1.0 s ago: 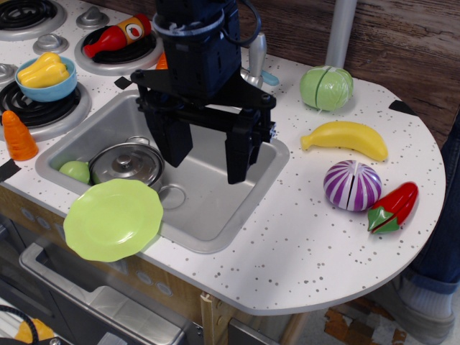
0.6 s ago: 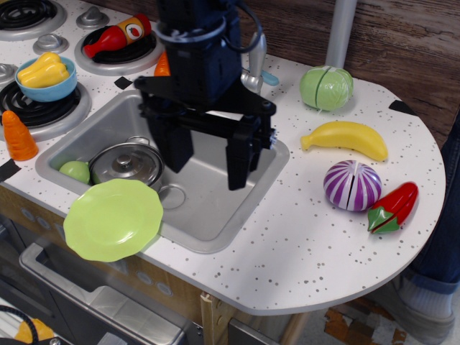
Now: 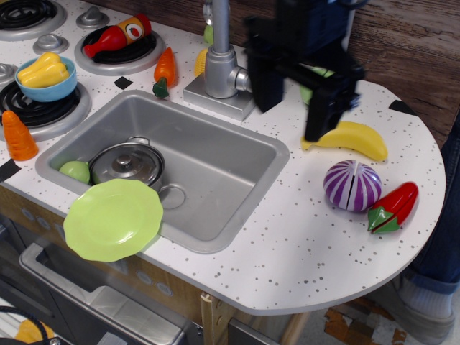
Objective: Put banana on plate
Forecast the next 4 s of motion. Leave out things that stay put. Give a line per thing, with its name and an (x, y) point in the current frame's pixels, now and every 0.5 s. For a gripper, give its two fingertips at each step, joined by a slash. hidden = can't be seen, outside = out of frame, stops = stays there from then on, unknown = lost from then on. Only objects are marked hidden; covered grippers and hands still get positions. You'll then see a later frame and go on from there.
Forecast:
yellow toy banana: (346, 138) (346, 138) (346, 138) (340, 129) (340, 128) (314, 106) (269, 96) (189, 137) (136, 171)
black robot gripper: (267, 109)/(313, 139) (330, 95)/(366, 126) (344, 98)/(372, 127) (324, 110)/(350, 134) (322, 121)/(346, 144) (296, 100)/(317, 120) (249, 91)/(271, 109) (171, 134)/(200, 148) (117, 172)/(152, 180)

